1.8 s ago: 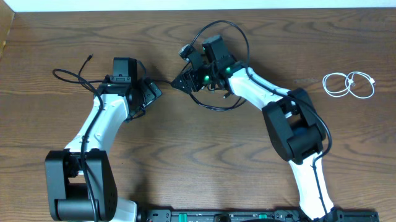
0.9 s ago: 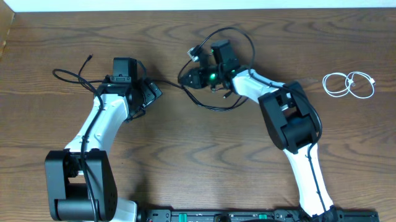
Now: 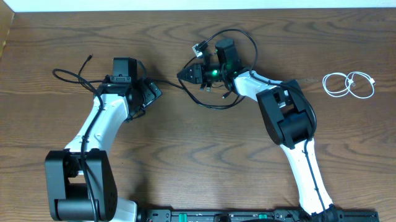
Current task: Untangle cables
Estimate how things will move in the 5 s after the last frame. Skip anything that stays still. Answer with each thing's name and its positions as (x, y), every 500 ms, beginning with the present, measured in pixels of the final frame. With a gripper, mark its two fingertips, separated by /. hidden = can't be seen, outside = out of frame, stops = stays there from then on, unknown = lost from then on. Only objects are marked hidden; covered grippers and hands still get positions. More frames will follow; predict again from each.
short black cable: (210, 83) (210, 83) (210, 83) (210, 83) (209, 83) (206, 85) (208, 84) (205, 83) (206, 74) (196, 50) (186, 26)
robot's right gripper: (178, 76)/(182, 76) (174, 78)/(177, 79) (180, 79)/(184, 81) (190, 62)/(193, 62) (185, 82)/(189, 82) (171, 89)/(174, 89) (178, 81)/(179, 81) (172, 84)/(172, 84) (178, 68)/(178, 68) (183, 27)/(183, 27) outside

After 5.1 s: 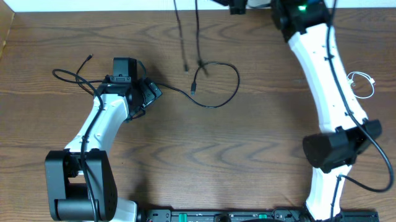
short black cable: (191, 25) (208, 24) (232, 32) (248, 19) (285, 27) (291, 49) (293, 71) (294, 75) stops
long black cable: (166, 85) (167, 87) (170, 88) (170, 88) (170, 88) (170, 88) (170, 88) (170, 88) (169, 89) (164, 94) (163, 97)
robot's right gripper: outside outside outside outside outside (317, 31)/(317, 31) (325, 72)/(326, 72) (290, 64)/(304, 67) (238, 70)/(253, 69) (203, 87)/(207, 85) (183, 88)/(194, 81)

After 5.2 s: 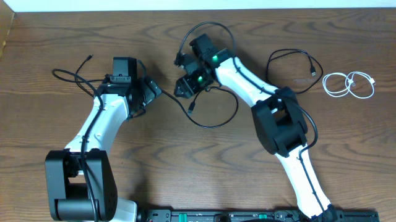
long black cable: (163, 97) (163, 98) (163, 100) (164, 104) (164, 96) (175, 75) (194, 53) (234, 45) (289, 48) (298, 76) (300, 90)
robot's left gripper: (133, 106)/(154, 89) (128, 100)/(150, 82) (103, 114)/(114, 89) (99, 118)/(109, 92) stops
robot's right gripper: (175, 95)/(186, 88) (161, 111)/(169, 104) (154, 117)/(160, 113) (159, 120)/(162, 119) (163, 116)/(163, 116) (171, 47)/(171, 47) (192, 12)/(192, 12) outside outside (370, 24)/(380, 32) (348, 22)/(374, 44)

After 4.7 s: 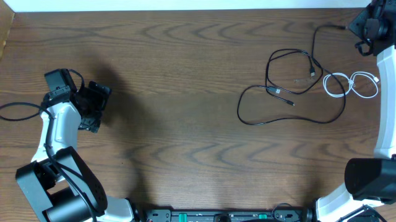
robot's left gripper: (99, 119)/(109, 93) (99, 119)/(109, 92) (99, 119)/(109, 93) (99, 119)/(109, 93) (99, 118)/(109, 92) (90, 110)/(101, 83) (116, 91)/(135, 70) (125, 125)/(144, 106) (121, 138)/(140, 120) (118, 153)/(138, 134) (109, 139)/(131, 123)
robot's right gripper: (368, 23)/(381, 34) (337, 26)/(364, 49) (286, 51)/(314, 67) (269, 64)/(296, 76) stops

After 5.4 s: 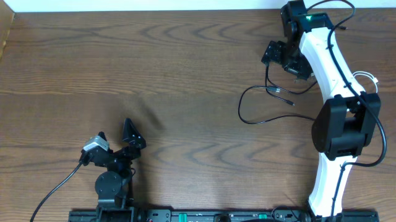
robot's right gripper: (269, 64)/(296, 76) (269, 64)/(296, 76) (269, 64)/(296, 76) (269, 64)/(296, 76) (269, 64)/(296, 76) (268, 64)/(296, 76) (286, 54)/(313, 70) (312, 28)/(343, 50) (328, 25)/(361, 50) (321, 86)/(353, 108) (311, 143)/(340, 165)

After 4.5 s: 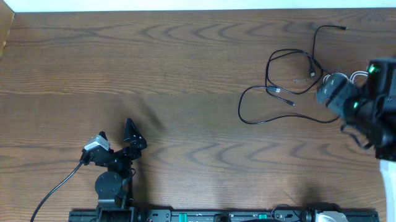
robot's right gripper: (321, 86)/(353, 108) (311, 143)/(340, 165) (299, 165)/(325, 187) (295, 167)/(321, 188) (299, 148)/(321, 166) (302, 136)/(322, 149) (303, 124)/(324, 131) (302, 118)/(322, 122) (299, 120)/(319, 126) (303, 117)/(327, 118) (290, 126)/(324, 120)

